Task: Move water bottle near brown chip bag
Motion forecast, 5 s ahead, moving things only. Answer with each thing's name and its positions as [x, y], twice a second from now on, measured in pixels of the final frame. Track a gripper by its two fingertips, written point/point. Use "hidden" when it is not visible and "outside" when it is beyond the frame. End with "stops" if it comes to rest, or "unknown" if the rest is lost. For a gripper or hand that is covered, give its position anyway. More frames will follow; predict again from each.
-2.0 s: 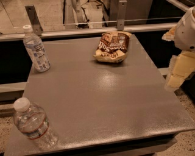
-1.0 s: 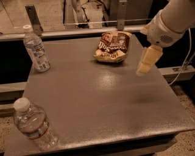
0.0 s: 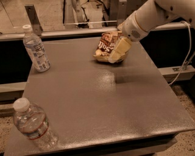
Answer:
robot gripper with yellow fingers: [111, 61]/[118, 27] [106, 61]/[112, 28] [101, 62]/[106, 30] [92, 65]/[95, 32] [78, 76]/[72, 36] [65, 92]/[50, 44] [53, 113]/[32, 58] [53, 125]/[25, 70] [50, 136]/[21, 79] [43, 145]/[18, 87] [27, 149]/[11, 94]

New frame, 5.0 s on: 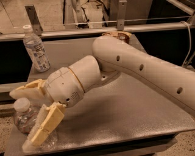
clear water bottle with red-edged label: [35, 125] [37, 120] [48, 109] [74, 85] [104, 63] [119, 54] [130, 48] [135, 45] [136, 43] [135, 44] [133, 45]
robot gripper with yellow fingers: [27, 149]/[11, 94] [17, 135]/[10, 102] [28, 116]/[23, 95] [58, 87]/[55, 69] [93, 61]/[92, 48] [109, 48]/[109, 38] [120, 42]/[122, 32] [126, 40]/[128, 30] [127, 38]/[130, 28] [126, 40]/[128, 30] [125, 41]/[126, 30]

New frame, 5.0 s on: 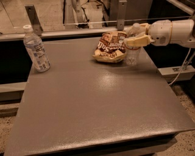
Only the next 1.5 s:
clear water bottle with red-edged label: [133, 45] [128, 40] [125, 35] [126, 34]
robot gripper with yellow fingers: [125, 41]/[126, 30] [126, 50]/[129, 29] [132, 59]/[136, 29] [135, 60]/[138, 30]

